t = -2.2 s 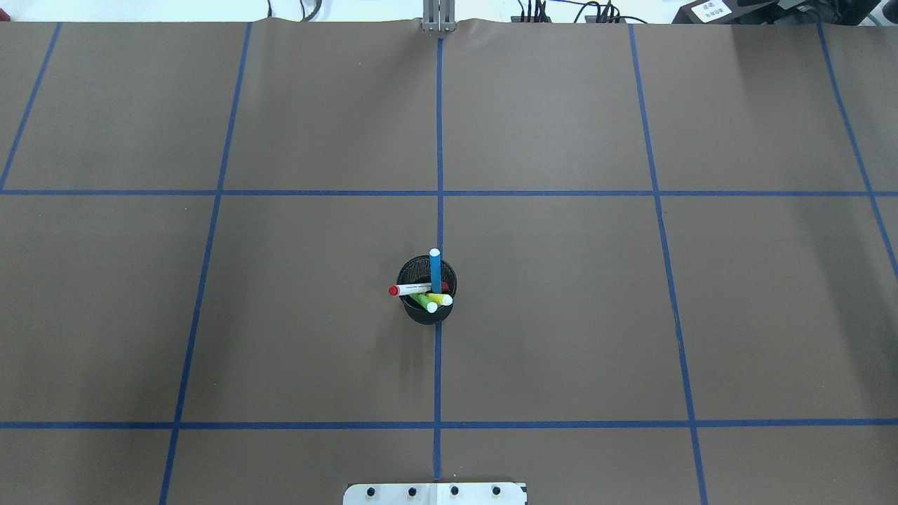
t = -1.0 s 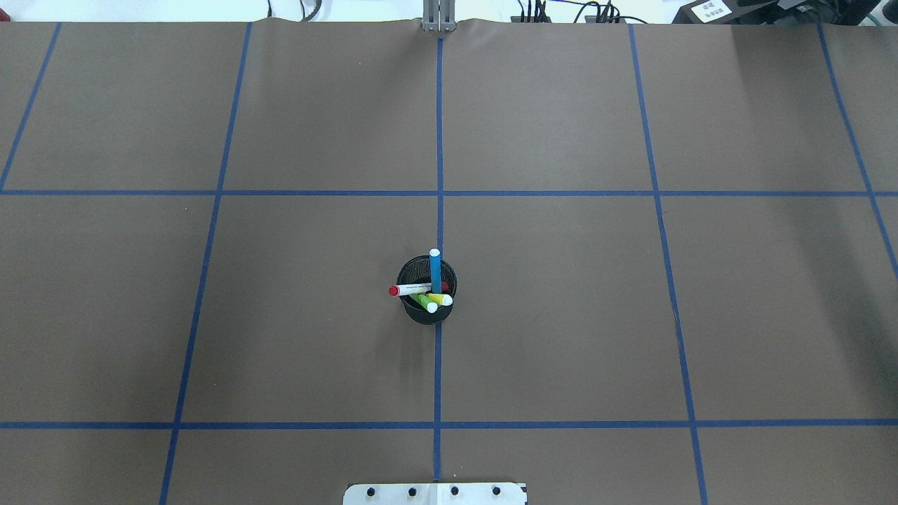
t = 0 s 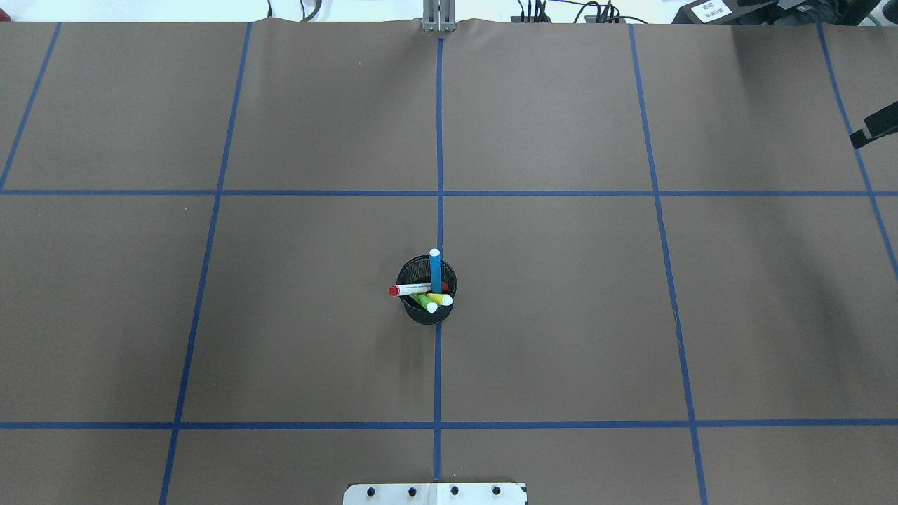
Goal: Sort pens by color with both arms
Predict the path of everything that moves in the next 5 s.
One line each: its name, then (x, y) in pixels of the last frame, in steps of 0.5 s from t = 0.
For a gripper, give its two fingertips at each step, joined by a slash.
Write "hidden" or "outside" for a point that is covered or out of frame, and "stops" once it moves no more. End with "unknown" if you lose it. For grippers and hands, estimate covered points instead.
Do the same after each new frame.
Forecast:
robot's left gripper: outside outside outside/(36, 131) (43, 147)/(101, 153) (69, 158)/(125, 164) stops
robot's right gripper: (854, 144)/outside (778, 124)/(830, 123) (686, 123)/(742, 127) (585, 156)/(642, 163) (507, 201)/(567, 208) (464, 225)/(524, 231) (423, 230)/(481, 234) (415, 237)/(460, 240) (417, 246)/(450, 247) (419, 247)/(448, 247) (425, 248)/(448, 248)

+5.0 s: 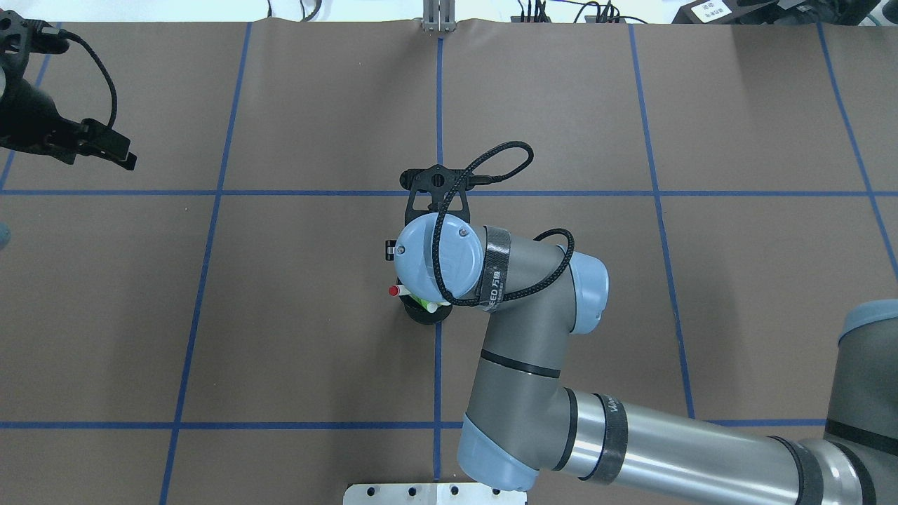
blue pen: hidden hidden (439, 269) (447, 258) (462, 218) (477, 169) hidden hidden hidden hidden hidden
robot's left gripper: (75, 158)/(131, 164) (75, 158)/(131, 164) (75, 159)/(131, 165) (76, 158)/(132, 164) (79, 161)/(135, 167) (82, 163)/(138, 169) (82, 163)/(138, 170) (86, 167)/(141, 174) stops
robot's right gripper: (424, 248)/(449, 248) (431, 247)/(441, 247) (430, 239)/(440, 240) (443, 214)/(455, 214) (459, 175)/(471, 176) (476, 123)/(488, 124) (502, 78)/(513, 80) (529, 25)/(539, 27) (554, 8)/(564, 10) (549, 24)/(559, 26) (526, 35)/(560, 45)

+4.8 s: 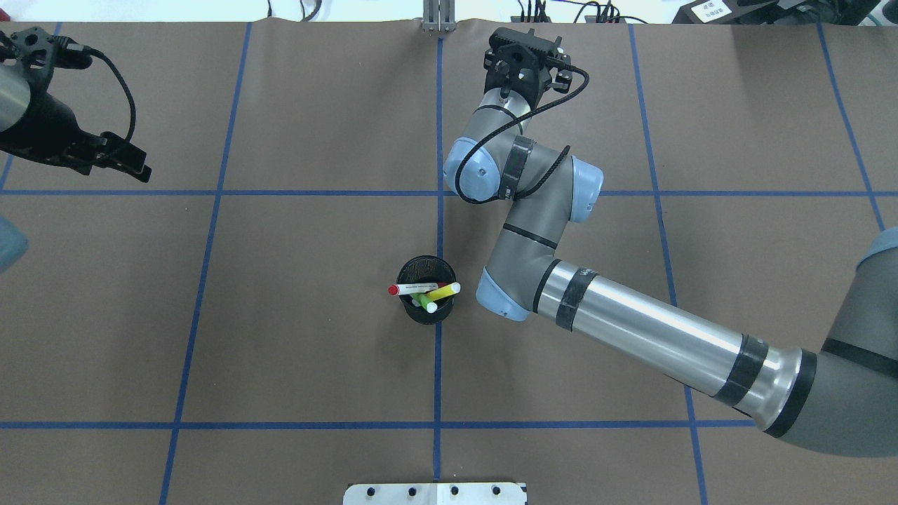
robot's left gripper: (91, 169)/(146, 176) (92, 168)/(147, 175) (95, 165)/(150, 171) (131, 154)/(188, 155) (219, 175)/(279, 171) (300, 209)/(361, 203) (347, 247)/(395, 244) (366, 270)/(406, 272) (375, 286)/(409, 293) (385, 286)/(414, 293) (387, 284)/(414, 292)
robot's right gripper: (537, 34)/(556, 39) (515, 36)/(566, 51) (496, 35)/(548, 51) (502, 37)/(555, 51) (549, 66)/(603, 72) (598, 94)/(653, 93) (634, 91)/(690, 85) stops

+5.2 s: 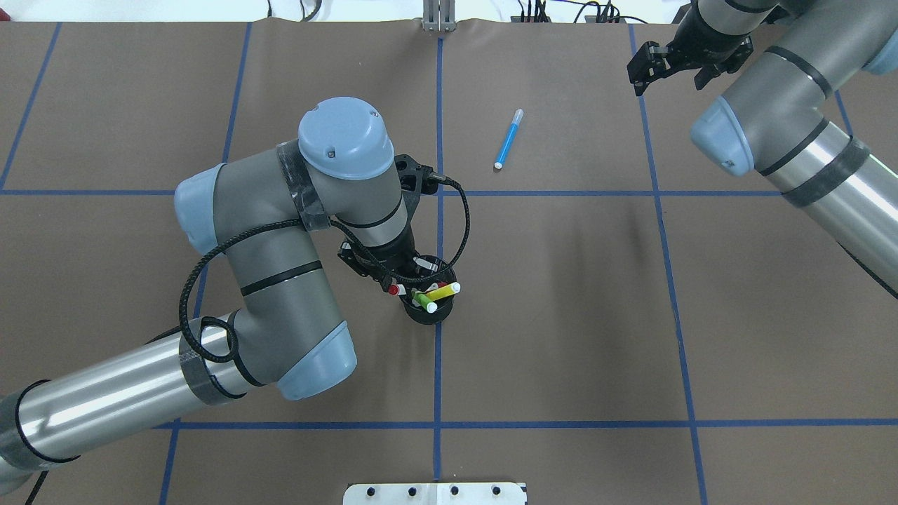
white marker with red cap: (418, 289) (420, 288) (421, 280) (411, 272) (399, 238) (397, 198) (418, 151) (440, 125) (457, 120) (474, 114) (476, 123)
robot's left gripper: (389, 285)/(412, 292) (394, 287)/(407, 291) (400, 286)/(411, 289) (389, 276)/(401, 279) (367, 248)/(379, 251) (374, 207)/(386, 209) (394, 163)/(405, 164) (434, 128)/(443, 129) (458, 117)/(468, 118) (465, 115)/(474, 116) (449, 112)/(489, 119)

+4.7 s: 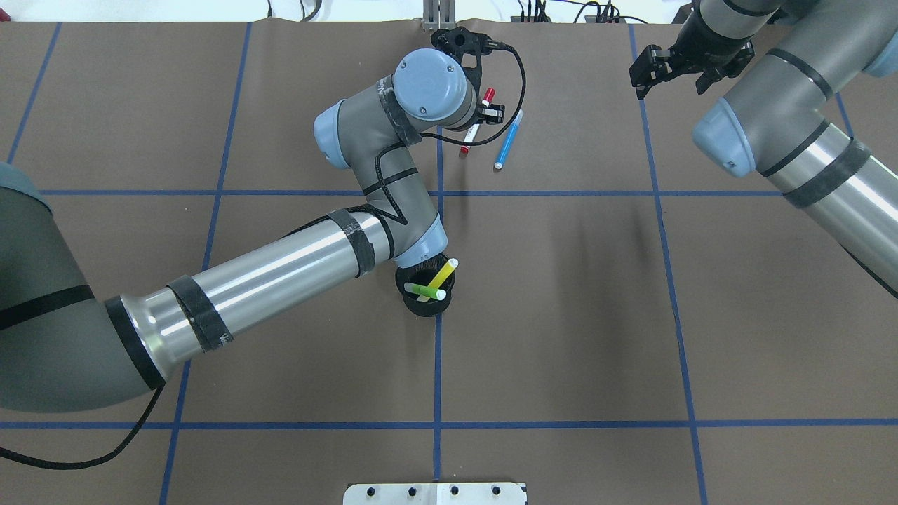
robot's left gripper: (462, 114)/(477, 117) (447, 111)/(494, 118) (458, 107)/(507, 114) (436, 124)/(489, 132) (374, 162)/(431, 170) (305, 199)/(362, 211) (254, 202)/(307, 222) (231, 194)/(282, 218) stops
robot's right gripper: (640, 95)/(695, 90) (639, 95)/(694, 89) (639, 94)/(694, 89) (638, 92)/(693, 87) (631, 87)/(687, 83) (584, 107)/(641, 106) (513, 150)/(570, 152) (471, 203)/(524, 203) (444, 243)/(486, 239) (433, 258)/(466, 254) (425, 268)/(458, 271)

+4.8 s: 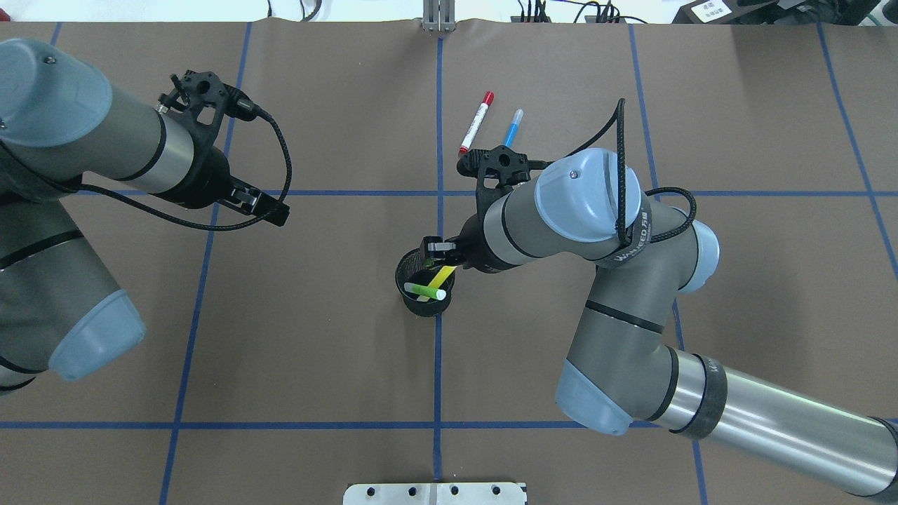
green pen: (425, 292) (425, 292) (425, 292) (424, 291) (420, 276) (411, 240) (404, 213) hidden (418, 97) (426, 83) (430, 84)
robot's left gripper: (232, 193)/(283, 217) (233, 192)/(285, 216) (234, 192)/(286, 216) (235, 192)/(286, 216) (236, 193)/(287, 216) (237, 194)/(289, 217) (237, 194)/(289, 216) (220, 187)/(273, 206) (206, 179)/(261, 197) stops
robot's right gripper: (428, 262)/(461, 262) (423, 279)/(455, 286) (424, 288)/(445, 293) (427, 289)/(438, 292) (425, 281)/(436, 283) (421, 257)/(433, 261) (412, 195)/(425, 199) (416, 141)/(428, 145) (409, 101)/(420, 103) (419, 78)/(429, 81) (439, 77)/(448, 78)

